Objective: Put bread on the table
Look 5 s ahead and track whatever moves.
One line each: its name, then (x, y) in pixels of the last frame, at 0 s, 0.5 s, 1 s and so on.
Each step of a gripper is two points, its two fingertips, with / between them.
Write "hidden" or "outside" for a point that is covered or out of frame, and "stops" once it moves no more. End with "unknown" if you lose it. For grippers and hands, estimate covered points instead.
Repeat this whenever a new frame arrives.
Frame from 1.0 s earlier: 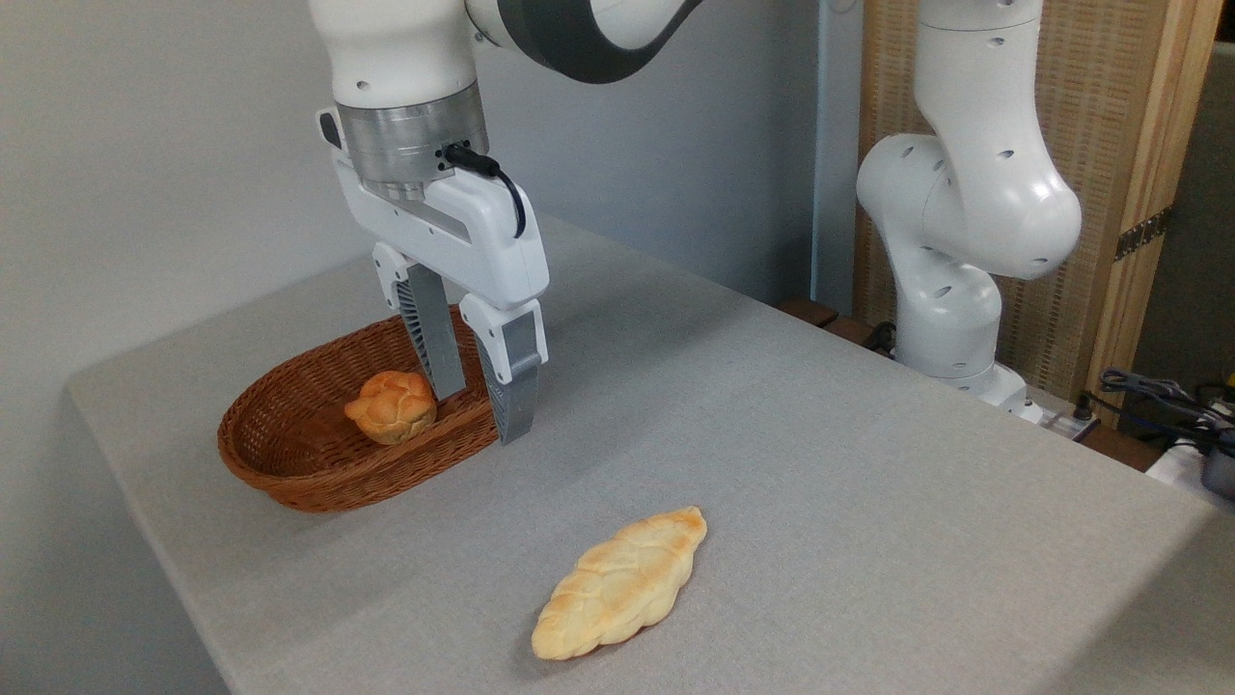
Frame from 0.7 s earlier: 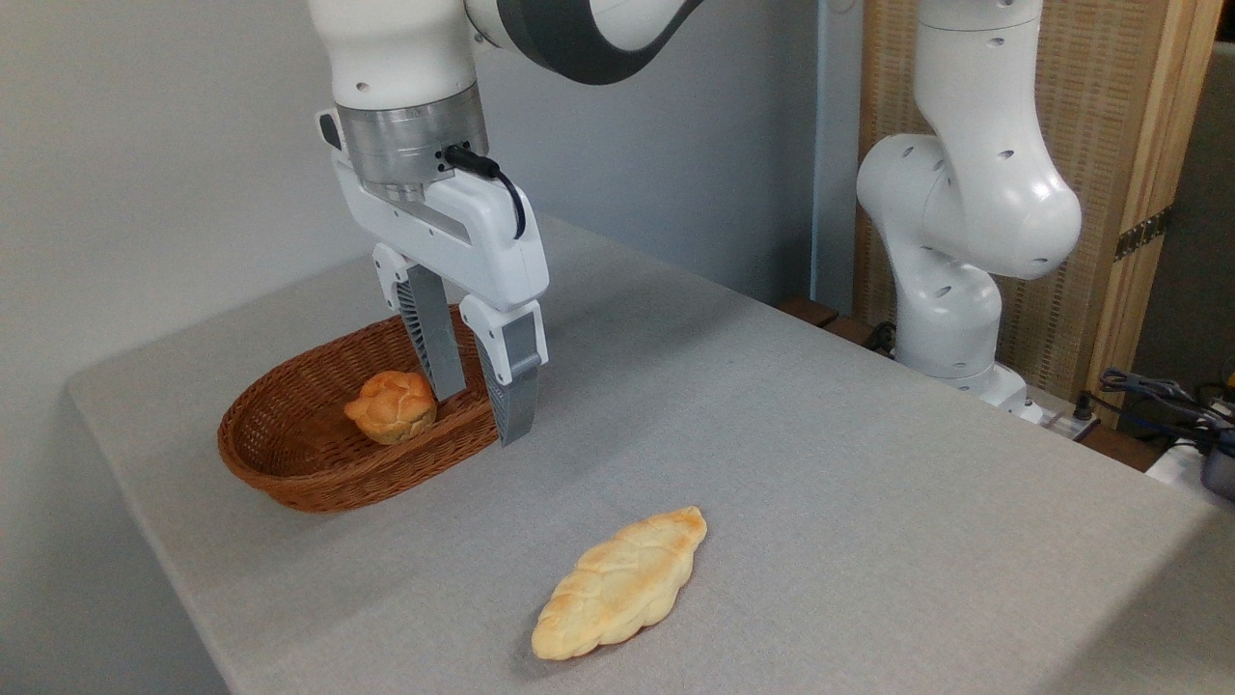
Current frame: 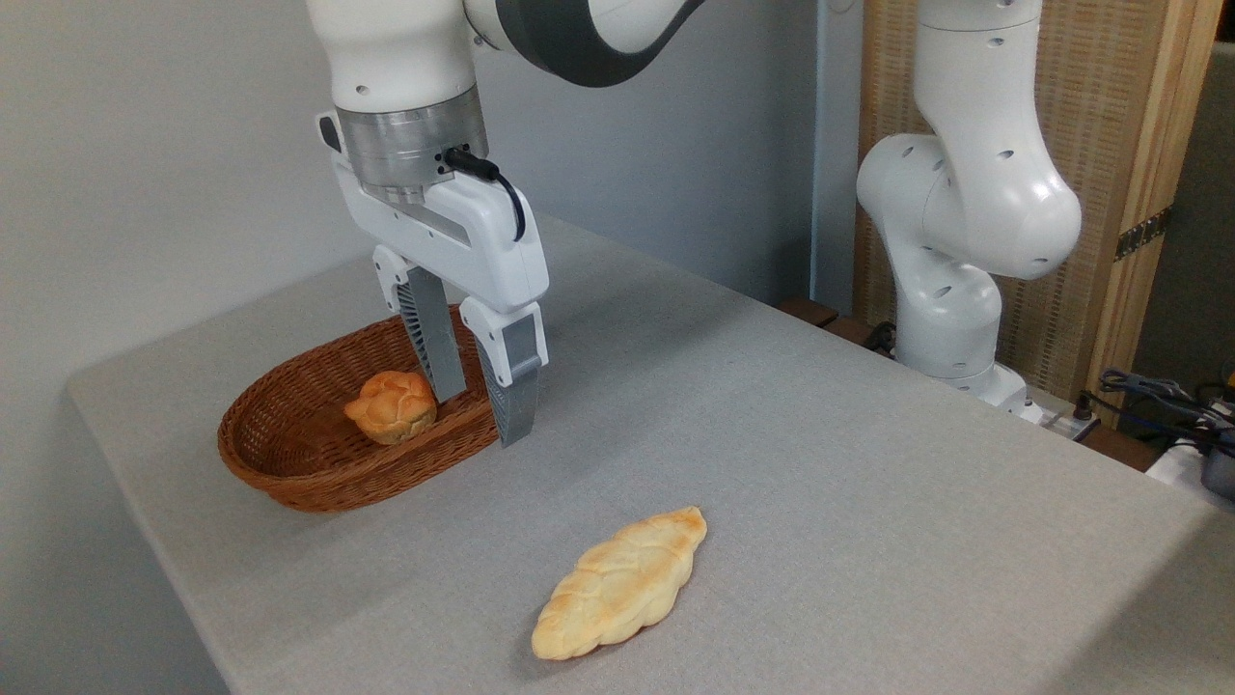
round golden bread roll: (392, 407) (392, 407) (392, 407) (392, 407) (391, 406) (389, 401) (383, 397) (371, 397) (359, 396) (425, 504) (438, 530)
robot gripper: (450, 396)/(513, 442) (450, 396)/(513, 442) (436, 386)/(494, 430) (401, 374)/(440, 414) (385, 375)/(413, 413) (382, 387)/(406, 423) (375, 392)/(398, 426) (361, 387)/(388, 421) (347, 382)/(378, 415) (408, 485)/(447, 522) (408, 493)/(455, 536)

